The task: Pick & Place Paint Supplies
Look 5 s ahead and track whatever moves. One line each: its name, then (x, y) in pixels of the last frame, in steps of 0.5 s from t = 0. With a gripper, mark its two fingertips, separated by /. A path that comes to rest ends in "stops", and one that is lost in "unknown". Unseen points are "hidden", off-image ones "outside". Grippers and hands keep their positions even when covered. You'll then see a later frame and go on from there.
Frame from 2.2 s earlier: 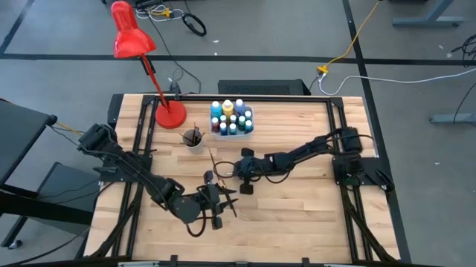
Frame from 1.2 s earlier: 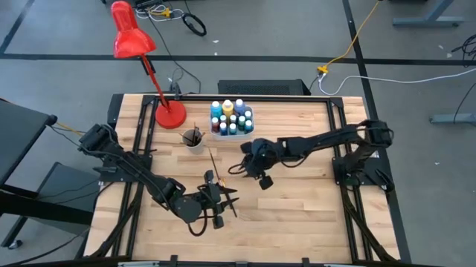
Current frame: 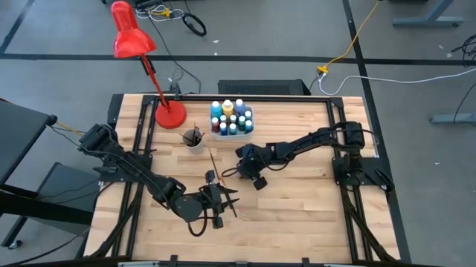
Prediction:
small thin paintbrush: hidden hidden hidden (244, 173) (259, 180) (260, 179) (261, 177) (261, 174) (261, 173) (246, 167) (222, 154)
robot's left gripper: (238, 191)/(239, 198) (238, 191)/(239, 199) (238, 191)/(239, 199) (238, 192)/(239, 199) (238, 189)/(240, 199) (248, 175)/(251, 188) (258, 174)/(260, 187) (260, 169)/(262, 179) (261, 171)/(261, 172) (254, 173)/(254, 175) (222, 141)/(223, 141)
robot's right gripper: (241, 176)/(238, 170) (242, 175)/(240, 173) (241, 174)/(241, 174) (239, 177)/(239, 177) (255, 187)/(255, 187) (256, 183)/(256, 183) (255, 183)/(255, 183) (255, 177)/(255, 177) (255, 178)/(255, 177) (255, 186)/(253, 179) (259, 189)/(258, 182)

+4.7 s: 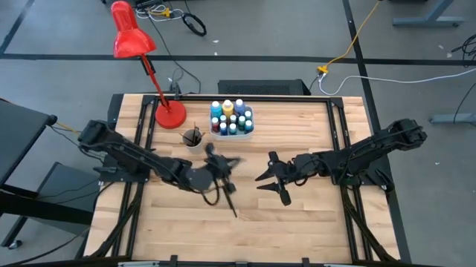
small thin paintbrush: (236, 163) (213, 148) (196, 136) hidden hidden (194, 137) stops
thin black paintbrush with silver ferrule: (225, 193) (225, 193) (225, 193) (225, 193) (225, 193) (225, 193) hidden hidden hidden hidden (214, 192)
robot's left gripper: (242, 159)/(242, 160) (207, 131)/(208, 132) (190, 132)/(191, 133) (195, 136)/(197, 137) (199, 133)/(205, 137) (226, 148)/(230, 152) (231, 190)/(235, 195) (226, 197)/(231, 200) (222, 184)/(230, 187) (220, 178)/(229, 181) (223, 176)/(231, 179)

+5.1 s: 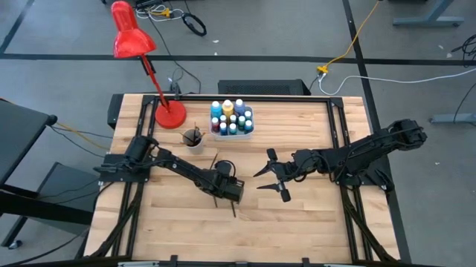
thick black paintbrush with orange bristles: (231, 197) (233, 198) (233, 198) (233, 198) (233, 197) (224, 179) (202, 135) (194, 124) (192, 131) (194, 135) (195, 135)
robot's left gripper: (223, 176)/(231, 179) (234, 174)/(234, 174) (233, 173)/(235, 174) (233, 173)/(238, 175) (236, 175)/(236, 175) (235, 168)/(235, 168) (208, 123)/(208, 123) (196, 111)/(196, 111) (190, 120)/(191, 120) (191, 125)/(194, 127) (203, 122)/(211, 127)

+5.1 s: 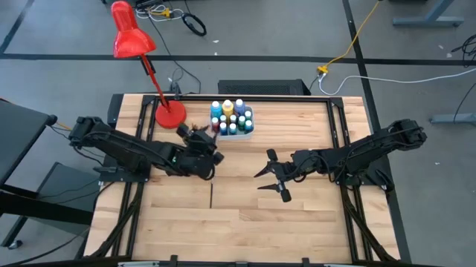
thin black paintbrush with silver ferrule: (211, 192) (211, 192) (211, 192) (211, 192) hidden hidden hidden hidden hidden (217, 154) (206, 137)
robot's left gripper: (209, 125)/(217, 131) (216, 157)/(221, 163) (221, 184)/(224, 188) (224, 187)/(227, 189) (216, 184)/(218, 186) (214, 179)/(218, 182) (211, 177)/(216, 180) (214, 176)/(215, 176) (222, 171)/(222, 171) (219, 144)/(220, 144) (210, 116)/(210, 116)

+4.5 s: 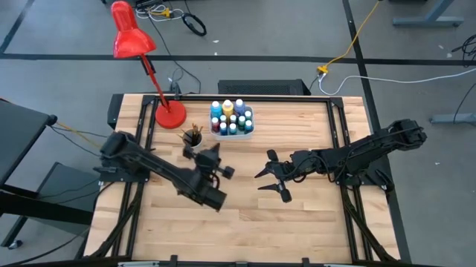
thin black paintbrush with silver ferrule: (217, 154) (206, 137) (196, 124) (190, 132) hidden (189, 136) stops
robot's left gripper: (219, 144)/(220, 144) (210, 116)/(210, 116) (195, 113)/(196, 113) (192, 118)/(194, 118) (201, 119)/(206, 120) (225, 148)/(229, 150) (216, 168)/(220, 169) (216, 166)/(220, 169) (214, 165)/(218, 167) stops

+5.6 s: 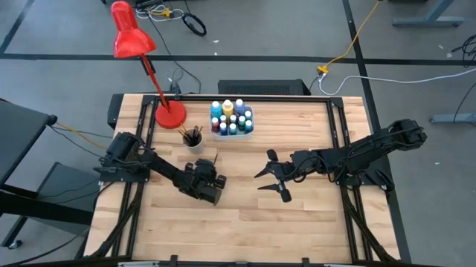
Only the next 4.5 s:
thin dark paintbrush: (213, 165) (218, 168) (226, 176) (238, 185) (238, 186) (239, 187) (239, 188) (239, 187) (239, 187) (248, 196)
robot's left gripper: (212, 168)/(215, 169) (215, 173)/(215, 173) (223, 180)/(224, 180) (233, 188)/(233, 189) (233, 189)/(234, 189) (234, 188)/(235, 189) (236, 189)/(237, 189) (236, 189)/(237, 189) (237, 187)/(238, 188) (249, 178)/(252, 185)
robot's right gripper: (258, 189)/(254, 178) (258, 189)/(254, 178) (257, 190)/(254, 179) (253, 189)/(250, 179) (253, 181)/(250, 172) (253, 179)/(251, 171) (253, 179)/(251, 172) (252, 176)/(252, 175) (252, 178)/(252, 178) (248, 179)/(248, 179)

